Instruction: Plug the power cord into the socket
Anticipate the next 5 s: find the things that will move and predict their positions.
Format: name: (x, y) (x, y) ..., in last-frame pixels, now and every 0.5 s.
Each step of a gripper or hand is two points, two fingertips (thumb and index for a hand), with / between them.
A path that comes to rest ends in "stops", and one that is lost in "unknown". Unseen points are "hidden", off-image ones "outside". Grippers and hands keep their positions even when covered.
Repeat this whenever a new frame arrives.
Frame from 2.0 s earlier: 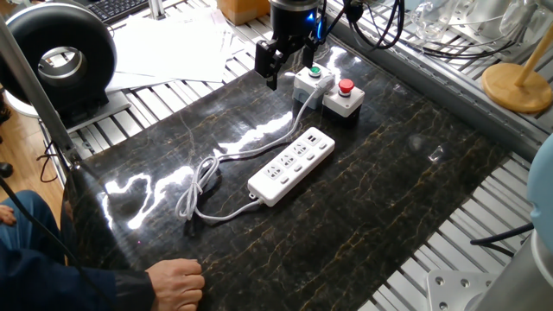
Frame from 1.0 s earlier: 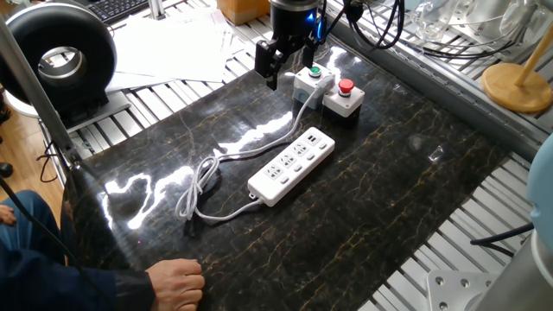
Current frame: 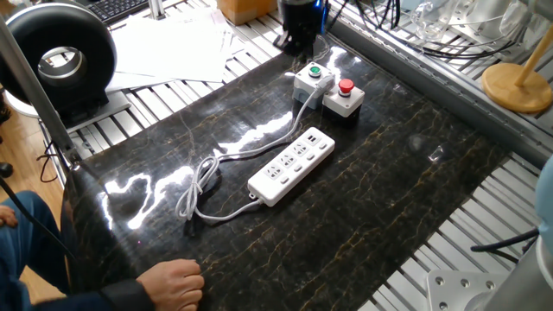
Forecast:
hand on the left: (9, 226)/(17, 222) (8, 229)/(22, 227) (21, 231)/(35, 230) (28, 234)/(40, 234) (120, 169)/(130, 172) (118, 175)/(126, 177) (117, 176)/(125, 180) stops
hand on the right: (194, 261)/(200, 270) (189, 259)/(196, 269) (188, 259)/(195, 269) (190, 259)/(196, 269) (188, 258)/(196, 268) (181, 256)/(200, 263) (239, 227)/(254, 237) stops
gripper: (303, 60)/(304, 59) (303, 30)/(303, 29) (303, 53)/(303, 52) (320, 58)/(320, 57) (324, 52)/(324, 51) (327, 51)/(326, 50) (343, 44)/(343, 44) (339, 58)/(330, 48) (334, 69)/(323, 59) (328, 75)/(318, 65) (330, 77)/(321, 69)

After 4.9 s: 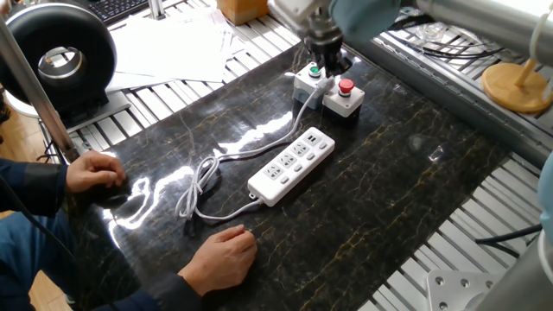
grey power cord plug: (325, 84) (325, 84) (325, 84) (325, 84) (325, 84) (325, 84) (324, 84) (324, 85) (322, 83) (318, 82) (306, 79)
white power strip: (291, 167) (291, 167) (291, 167) (291, 167) (291, 167) (291, 167) (291, 167) (291, 167) (291, 167) (290, 166) (282, 160)
hand on the right: (243, 226)/(254, 238) (244, 226)/(254, 238) (244, 226)/(254, 238) (244, 226)/(254, 238) (244, 226)/(254, 238) (244, 226)/(254, 238) (244, 226)/(254, 238) (244, 226)/(254, 238) (244, 226)/(254, 238) (243, 223)/(256, 233) (241, 204)/(265, 212)
gripper: (330, 77)/(321, 68) (329, 82)/(321, 74) (329, 82)/(321, 75) (329, 84)/(320, 76) (329, 87)/(320, 78) (328, 87)/(319, 78) (328, 87)/(321, 80) (328, 86)/(321, 80) (324, 83)/(323, 83) (323, 82)/(323, 82) (322, 78)/(321, 77)

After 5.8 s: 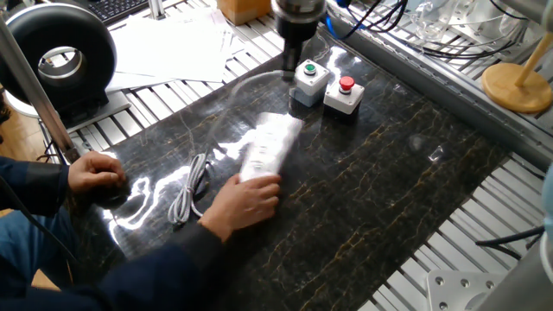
grey power cord plug: (288, 76) (275, 84) (269, 88) (273, 90) (271, 97) (267, 107) (262, 116) (260, 122) (261, 125) (263, 127) (264, 129)
white power strip: (269, 151) (281, 145) (283, 140) (268, 136) (272, 139) (273, 141) (268, 142) stops
hand on the right: (238, 175)/(280, 178) (255, 169)/(295, 171) (253, 163)/(290, 165) (221, 155)/(257, 158) (231, 163)/(267, 168) (233, 165)/(267, 173) (227, 165)/(259, 173) stops
gripper: (289, 76)/(289, 76) (272, 86)/(273, 85) (266, 91)/(266, 90) (274, 89)/(274, 89) (272, 99)/(272, 98) (268, 105)/(269, 104) (262, 113)/(262, 113) (259, 119)/(259, 118) (261, 120)/(261, 120) (262, 121)/(262, 121) (263, 124)/(264, 124)

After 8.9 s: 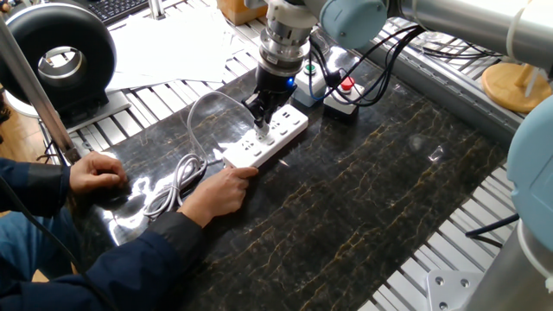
grey power cord plug: (262, 130) (262, 130) (262, 131) (262, 131) (262, 132) (262, 132) (265, 134) (270, 138) (273, 138) (275, 137) (270, 134)
white power strip: (265, 139) (265, 139) (265, 139) (265, 139) (266, 140) (266, 140) (269, 142) (273, 145) stops
gripper: (259, 123)/(260, 122) (260, 123)/(260, 123) (262, 124)/(262, 124) (264, 127)/(264, 127) (265, 129)/(265, 128) (265, 131)/(265, 130) (269, 135)/(269, 135) (276, 138)/(277, 138) (279, 137)/(280, 136) (273, 133)/(281, 127) (268, 128)/(274, 123)

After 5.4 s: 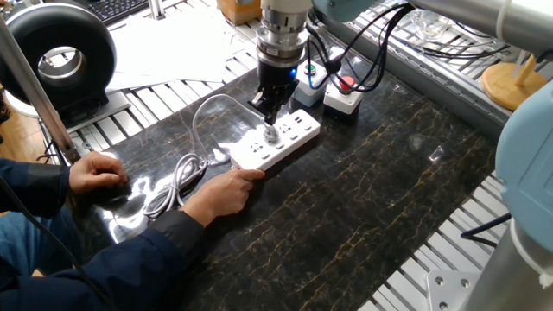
gripper: (268, 122)/(269, 122) (267, 121)/(268, 121) (269, 124)/(270, 123) (269, 127)/(269, 127) (272, 128)/(272, 128) (280, 122)/(281, 122) (276, 121)/(283, 117) (265, 129)/(279, 121) (267, 125)/(279, 119) (265, 120)/(278, 114) (258, 117)/(272, 109)

